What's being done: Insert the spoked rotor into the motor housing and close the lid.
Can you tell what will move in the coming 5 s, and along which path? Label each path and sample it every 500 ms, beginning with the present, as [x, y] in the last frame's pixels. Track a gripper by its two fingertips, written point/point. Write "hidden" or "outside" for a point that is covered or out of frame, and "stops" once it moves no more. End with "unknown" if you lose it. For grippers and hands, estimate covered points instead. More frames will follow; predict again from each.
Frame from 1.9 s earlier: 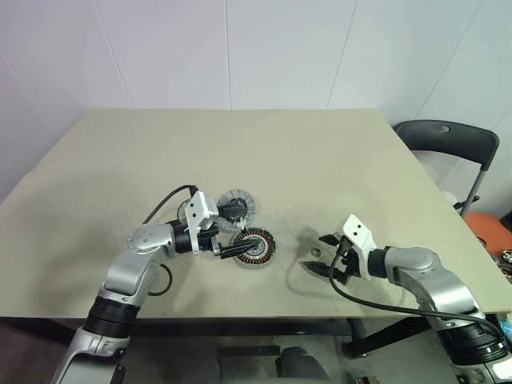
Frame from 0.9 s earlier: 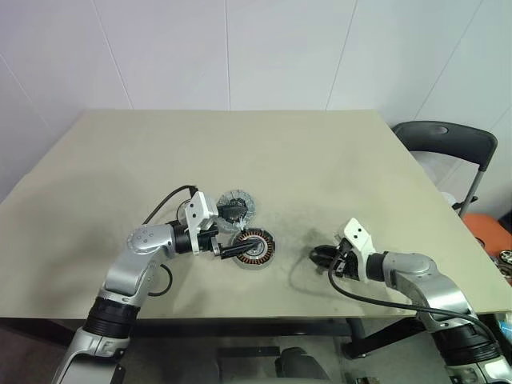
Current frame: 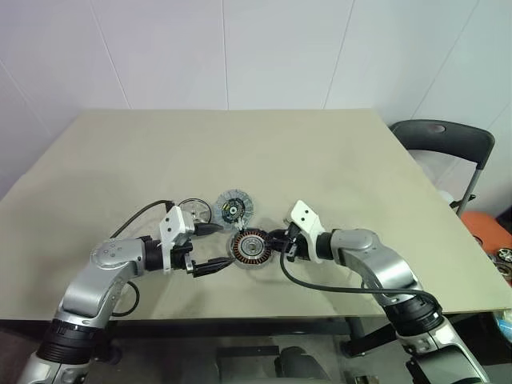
small metal ring: [266, 241] [254, 245] [253, 246] [252, 246] [252, 246] [252, 246] [251, 246] [251, 246] [246, 246] [240, 246] [239, 246]
spoked rotor: [194, 214] [194, 214] [194, 214] [194, 214] [194, 214] [194, 214] [194, 215] [193, 215] [189, 216] [185, 217] [184, 218]
motor housing with copper coils: [251, 248] [251, 248] [251, 248] [251, 248] [251, 248] [251, 248] [251, 248] [250, 248] [246, 247] [240, 248] [238, 248]
right gripper: [263, 242]/[266, 235] [251, 246]/[254, 239] [249, 247]/[252, 241] [248, 247]/[251, 241] [243, 252]/[248, 234] [239, 244]/[246, 229] [246, 244]/[249, 238] [247, 246]/[250, 240] [243, 245]/[245, 240] [237, 245]/[240, 241] [232, 237]/[236, 233]

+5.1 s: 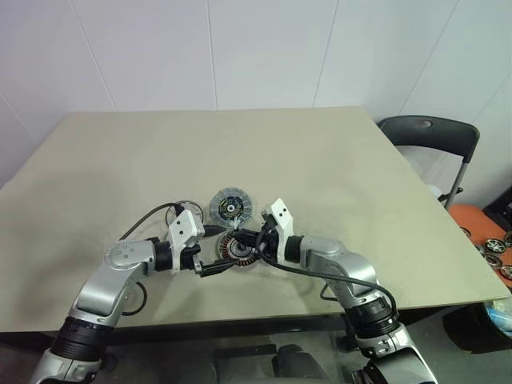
left gripper: [239, 260]/[227, 229] [238, 262]/[226, 230] [238, 261]/[226, 230] [235, 262]/[224, 231] [233, 264]/[222, 233] [233, 265]/[222, 234] [233, 261]/[220, 232] [233, 242]/[215, 221] [180, 218]/[162, 218] [185, 214]/[181, 214] [186, 214]/[182, 214]
right gripper: [230, 234]/[235, 231] [237, 245]/[239, 239] [232, 251]/[239, 233] [226, 246]/[240, 226] [239, 235]/[245, 224] [241, 238]/[244, 231] [242, 241]/[244, 234] [254, 225]/[256, 221] [274, 213]/[276, 210] [276, 211]/[278, 208] [281, 211]/[283, 208]

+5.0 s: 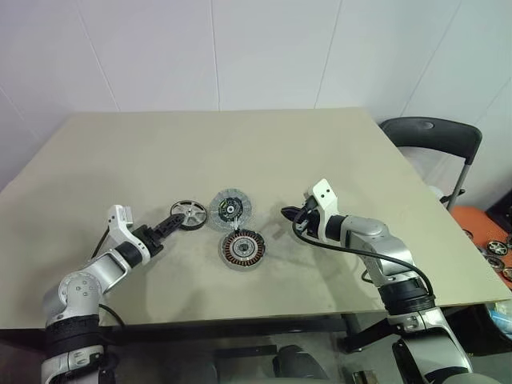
spoked rotor: [188, 215] [192, 214] [195, 208] [198, 199] [216, 194] [241, 229] [245, 238] [240, 248] [241, 244] [246, 243] [246, 245]
left gripper: [186, 214]/[182, 214] [189, 204]/[186, 208] [185, 201]/[183, 202] [182, 195]/[179, 194] [200, 192]/[198, 188] [225, 218]/[222, 214] [233, 225]/[230, 222] [227, 237]/[225, 234] [228, 233]/[226, 231] stops
right gripper: [281, 211]/[283, 208] [281, 213]/[284, 210] [282, 215]/[284, 211] [282, 216]/[285, 213] [293, 222]/[295, 219] [286, 249]/[287, 245] stops

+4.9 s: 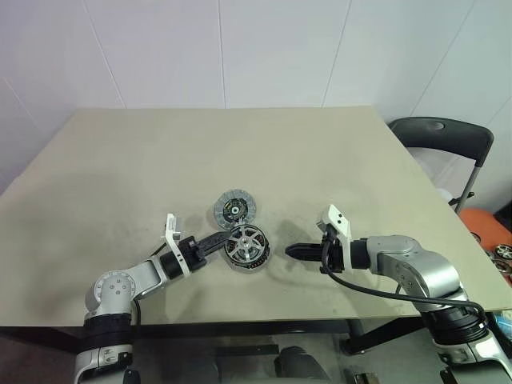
left gripper: [232, 234]/[230, 232] [230, 234]/[227, 232] [228, 234]/[225, 232] [224, 229]/[217, 226] [249, 241]/[245, 238] [264, 244]/[262, 240] [258, 221]/[254, 219] [220, 239]/[218, 236] [214, 238]/[211, 236] stops
right gripper: [285, 252]/[286, 249] [285, 251]/[287, 248] [285, 250]/[287, 247] [286, 250]/[287, 247] [285, 252]/[287, 249] [285, 253]/[286, 249] [285, 253]/[286, 249] [263, 252]/[265, 247] [270, 265]/[263, 236] [270, 265]/[261, 232] [269, 258]/[263, 231]

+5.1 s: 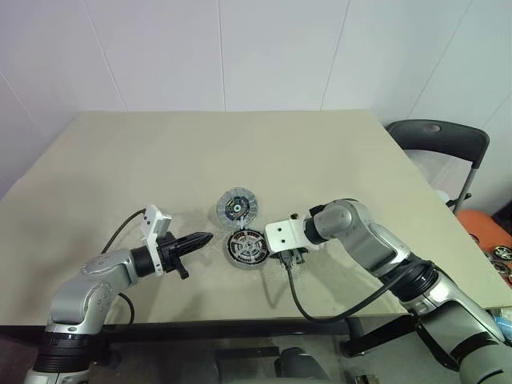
spoked rotor: [247, 246] [253, 231] [251, 235] [251, 229] [257, 225] [262, 223] [279, 246] [270, 248] [272, 248] [270, 248] [267, 247]
motor housing with copper coils: [246, 249] [252, 234] [250, 238] [250, 231] [256, 227] [261, 225] [278, 248] [270, 250] [272, 250] [270, 250] [267, 250]
round gray lid with circuit board: [237, 207] [280, 202] [278, 205] [279, 204] [294, 216] [304, 224] [321, 238] [312, 238] [314, 238] [311, 237] [308, 235]
left gripper: [214, 235]/[211, 233] [214, 234]/[211, 232] [216, 240]/[214, 238] [216, 243]/[213, 241] [217, 244]/[215, 242] [218, 245]/[216, 242] [217, 249]/[214, 246] [222, 253]/[220, 250] [225, 253]/[222, 250] stops
right gripper: [269, 257]/[263, 230] [271, 250]/[267, 219] [260, 259]/[262, 222] [259, 255]/[262, 218] [263, 248]/[266, 215] [266, 245]/[270, 214] [286, 267]/[282, 234] [263, 277]/[259, 237] [274, 202]/[275, 182] [353, 195]/[354, 179] [326, 252]/[328, 248]

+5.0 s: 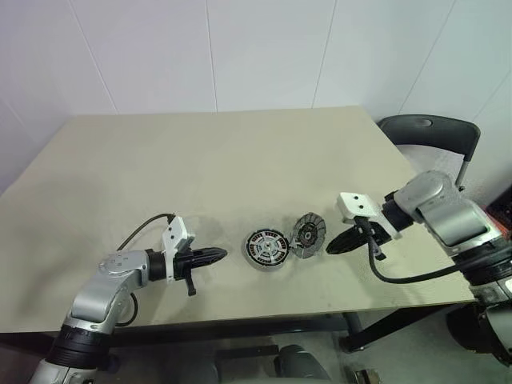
round gray lid with circuit board: [308, 235] [309, 235] [307, 234] [296, 251] [297, 253] [293, 253] [278, 255] [272, 256] [273, 255] [273, 250] [273, 244]
left gripper: [227, 253]/[225, 250] [229, 252]/[227, 250] [233, 256]/[230, 254] [234, 261]/[231, 258] [237, 264]/[234, 261] [238, 265]/[235, 263] [238, 267]/[235, 264] [236, 265]/[234, 263] [233, 263]/[231, 261] stops
right gripper: [326, 252]/[328, 248] [314, 257]/[315, 235] [312, 235]/[312, 220] [298, 242]/[299, 237] [307, 256]/[308, 252] [297, 255]/[298, 251] [277, 248]/[279, 244] [270, 260]/[273, 245] [271, 269]/[276, 239] [268, 259]/[274, 233] [264, 250]/[272, 228]

